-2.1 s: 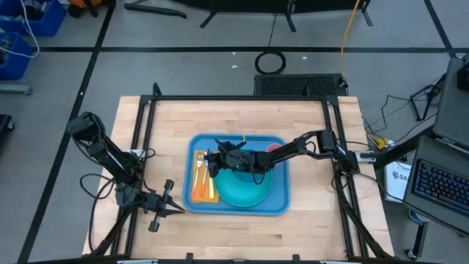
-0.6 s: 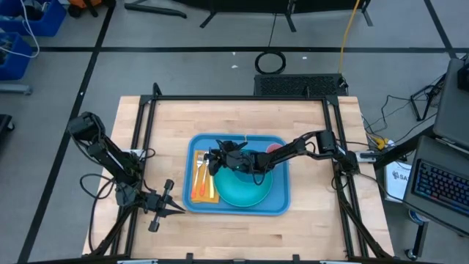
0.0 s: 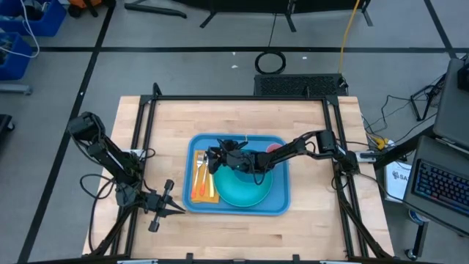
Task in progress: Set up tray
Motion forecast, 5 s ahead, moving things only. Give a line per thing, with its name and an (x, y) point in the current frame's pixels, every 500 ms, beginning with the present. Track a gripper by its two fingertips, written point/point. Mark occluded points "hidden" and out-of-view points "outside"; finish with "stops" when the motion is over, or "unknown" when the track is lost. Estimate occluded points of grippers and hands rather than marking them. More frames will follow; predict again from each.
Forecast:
robot's left gripper: (185, 213)/(184, 214) (185, 213)/(184, 214) (185, 212)/(185, 214) (188, 209)/(187, 211) (188, 209)/(187, 211) (190, 206)/(189, 208) (192, 200)/(192, 202) (199, 194)/(199, 196) (203, 190)/(203, 194) (204, 184)/(203, 190) (208, 183)/(205, 188)
robot's right gripper: (206, 151)/(210, 148) (206, 149)/(209, 146) (208, 154)/(210, 151) (212, 174)/(213, 172) (206, 188)/(207, 184) (205, 178)/(206, 175) (204, 184)/(205, 180) (211, 209)/(211, 205) (216, 214)/(217, 210) (218, 213)/(219, 209) (224, 207)/(225, 203)

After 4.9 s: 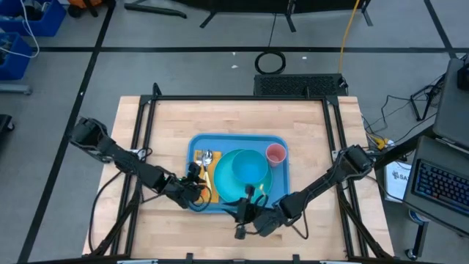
robot's left gripper: (207, 182)/(205, 187) (209, 183)/(207, 188) (212, 182)/(210, 187) (212, 181)/(209, 185) (212, 181)/(209, 185) (213, 180)/(209, 184) (214, 182)/(210, 186) (215, 184)/(211, 187) (214, 185)/(212, 186) (216, 186)/(215, 187) (218, 188)/(218, 188)
robot's right gripper: (223, 208)/(224, 204) (232, 203)/(233, 199) (233, 202)/(234, 198) (234, 202)/(234, 198) (233, 202)/(234, 198) (233, 201)/(234, 197) (233, 201)/(234, 197) (234, 199)/(235, 195) stops

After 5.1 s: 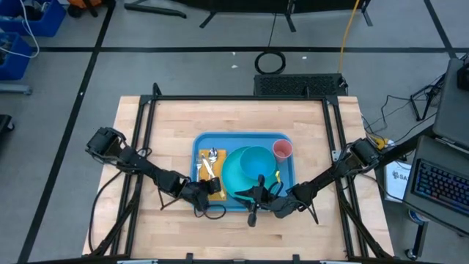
robot's left gripper: (218, 186)/(218, 186) (218, 186)/(217, 186) (213, 184)/(212, 186) (210, 178)/(208, 183) (211, 183)/(205, 192) (212, 183)/(208, 189) (215, 180)/(210, 186) stops
robot's right gripper: (234, 197)/(235, 193) (234, 197)/(235, 193) (232, 199)/(232, 195) (228, 196)/(228, 192) (226, 190)/(227, 187) stops

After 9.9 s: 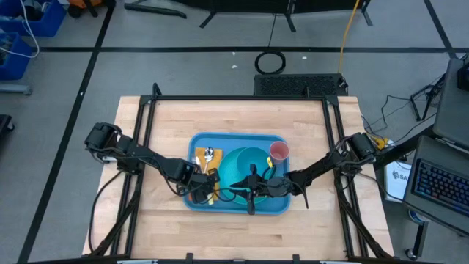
cream-handled knife: (204, 180) (207, 179) (210, 179) (212, 177) stops
robot's left gripper: (208, 185)/(206, 186) (209, 182)/(207, 182) (210, 183)/(209, 183) (213, 179)/(211, 179) (215, 179)/(212, 180) (216, 179)/(212, 180) (214, 165)/(212, 168) (207, 164)/(208, 168) (208, 164)/(210, 167) (196, 168)/(199, 171) (194, 168)/(197, 169)
robot's right gripper: (229, 190)/(230, 186) (229, 190)/(230, 186) (229, 189)/(230, 186) (230, 190)/(230, 186) (230, 190)/(230, 186) (230, 190)/(230, 186) (230, 192)/(230, 189) (231, 199)/(231, 195) stops

